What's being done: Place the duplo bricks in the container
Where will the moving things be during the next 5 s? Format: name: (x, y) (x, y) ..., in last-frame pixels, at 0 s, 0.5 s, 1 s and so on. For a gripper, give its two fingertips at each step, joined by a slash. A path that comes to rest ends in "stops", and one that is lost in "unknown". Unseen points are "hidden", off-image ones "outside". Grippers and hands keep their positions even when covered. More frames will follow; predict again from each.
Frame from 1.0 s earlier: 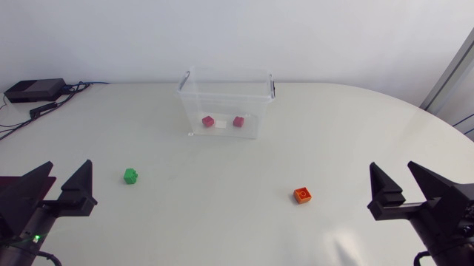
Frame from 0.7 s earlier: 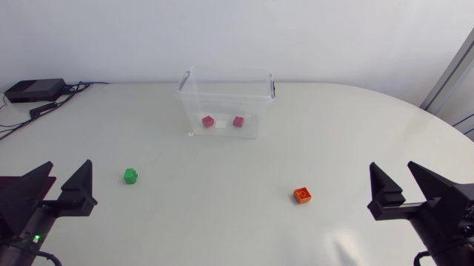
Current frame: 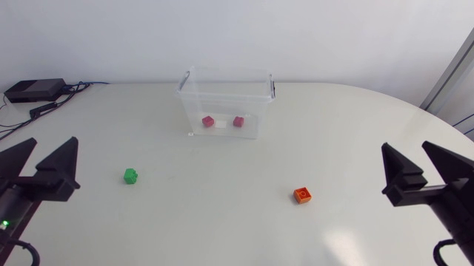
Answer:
green duplo brick: (130, 176) (130, 176) (130, 176) (130, 176) (130, 176) (131, 175) (121, 169) (67, 167) (6, 173) (6, 173) (11, 165)
orange duplo brick: (302, 195) (302, 195) (302, 195) (302, 195) (302, 195) (303, 195) (306, 197) (311, 198) (313, 193) (310, 195) (309, 196)
robot's left gripper: (41, 142)/(85, 143) (86, 141)/(121, 138) (106, 143)/(137, 142) (107, 164)/(137, 163) (118, 173)/(145, 173) (124, 181)/(144, 180) (128, 158)/(135, 157) (136, 133)/(142, 133) (61, 126)/(83, 121) outside/(18, 148) outside/(23, 162)
robot's right gripper: (376, 148)/(418, 146) (354, 129)/(393, 130) (339, 117)/(371, 120) (319, 146)/(350, 146) (295, 168)/(324, 160) (291, 195)/(316, 186) (296, 201)/(313, 194) (304, 200)/(314, 196) (303, 196)/(313, 192) (301, 198)/(311, 194) (300, 200)/(310, 195)

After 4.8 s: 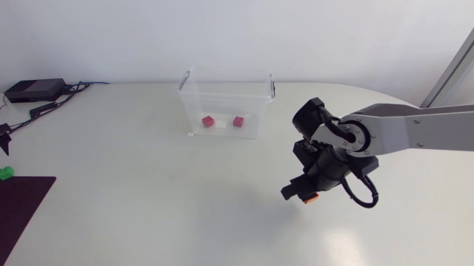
green duplo brick: (6, 173) (19, 154) (31, 135) (44, 116) (99, 114) (154, 111) (200, 110) (207, 112) stops
orange duplo brick: (310, 196) (309, 196) (309, 197) (309, 197) (305, 170) (300, 142) (293, 112) (273, 75) (257, 77) (246, 108) (244, 115)
pink duplo brick: (208, 121) (208, 121) (208, 121) (208, 121) (208, 121) (208, 121) (210, 120) (221, 116) stops
robot's left gripper: outside/(14, 156) (2, 180)/(23, 168) (9, 177)/(19, 172) (44, 119)/(54, 115) (126, 96)/(136, 93) (178, 59)/(187, 56) (189, 83)/(211, 80) (164, 68)/(195, 63) (121, 82)/(159, 81) (84, 81)/(126, 83) (56, 101)/(103, 107)
robot's right gripper: (301, 199)/(310, 195) (300, 201)/(310, 196) (300, 201)/(310, 196) (300, 200)/(309, 196) (298, 194)/(308, 190) (292, 163)/(302, 159) (284, 109)/(295, 106) (263, 78)/(273, 75) (247, 69)/(257, 67) (250, 73)/(277, 68) (304, 83)/(340, 76)

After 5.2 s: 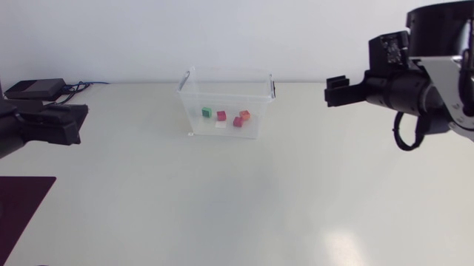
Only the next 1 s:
robot's left gripper: (45, 108)/(93, 114) (37, 130)/(86, 134) (41, 146)/(88, 150)
robot's right gripper: (326, 90)/(364, 83) (376, 120)/(423, 115) (385, 143)/(434, 140)

